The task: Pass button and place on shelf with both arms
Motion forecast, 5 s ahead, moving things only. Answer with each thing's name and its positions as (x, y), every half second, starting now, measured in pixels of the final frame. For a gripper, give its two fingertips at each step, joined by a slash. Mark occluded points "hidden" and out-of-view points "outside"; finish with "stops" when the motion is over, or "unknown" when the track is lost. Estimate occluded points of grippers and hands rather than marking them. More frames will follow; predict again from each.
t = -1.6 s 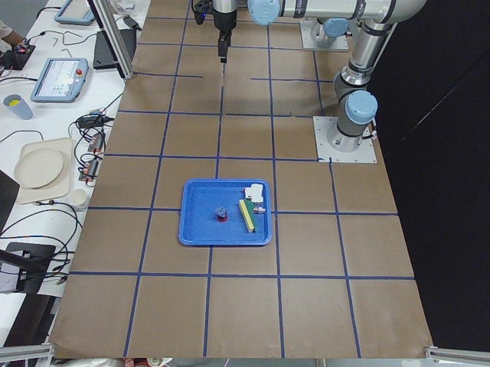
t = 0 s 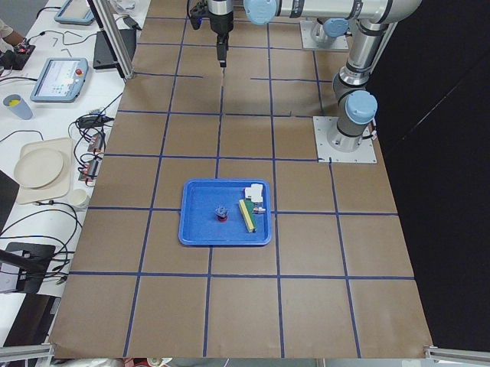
red push button: (221, 214) (221, 214) (221, 214) (221, 214) (221, 214) (221, 214) (221, 214) (223, 209) (226, 168) (231, 112) (237, 62)
robot's left gripper: (223, 68)/(225, 52) (216, 102)/(218, 84) (202, 167)/(210, 147) (198, 211)/(210, 191) (209, 215)/(222, 196) (210, 220)/(223, 201) (213, 218)/(225, 203) (217, 212)/(222, 205) (222, 173)/(226, 166) (222, 104)/(225, 96) (230, 51)/(232, 43)

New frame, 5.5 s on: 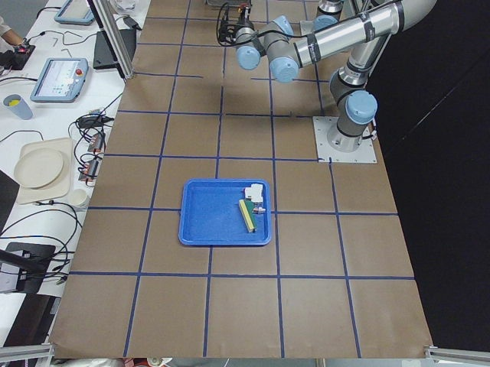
robot's left gripper: (241, 19)/(243, 11) (242, 5)/outside (239, 6)/outside stops
robot's right gripper: outside outside outside outside outside outside outside outside/(256, 1) outside/(256, 1) outside/(256, 2) (240, 2)/(250, 3)

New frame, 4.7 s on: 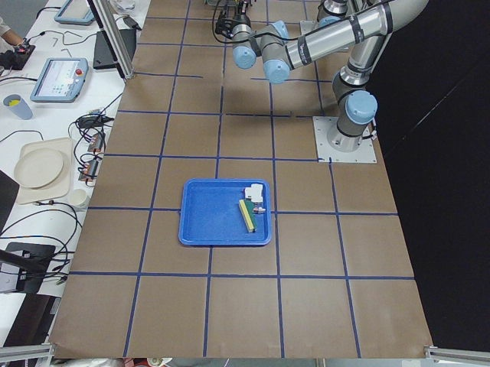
robot's left gripper: (238, 7)/outside (238, 7)/outside (237, 8)/outside (236, 12)/outside (234, 21)/outside (223, 53)/(222, 30) (222, 69)/(221, 47) (230, 56)/(229, 39) (234, 58)/(234, 42) (229, 59)/(229, 44) (229, 61)/(229, 47)
robot's right gripper: outside/(255, 2) (241, 2)/(250, 2) (240, 1)/(249, 2) (239, 0)/(249, 1) outside outside outside outside outside outside outside

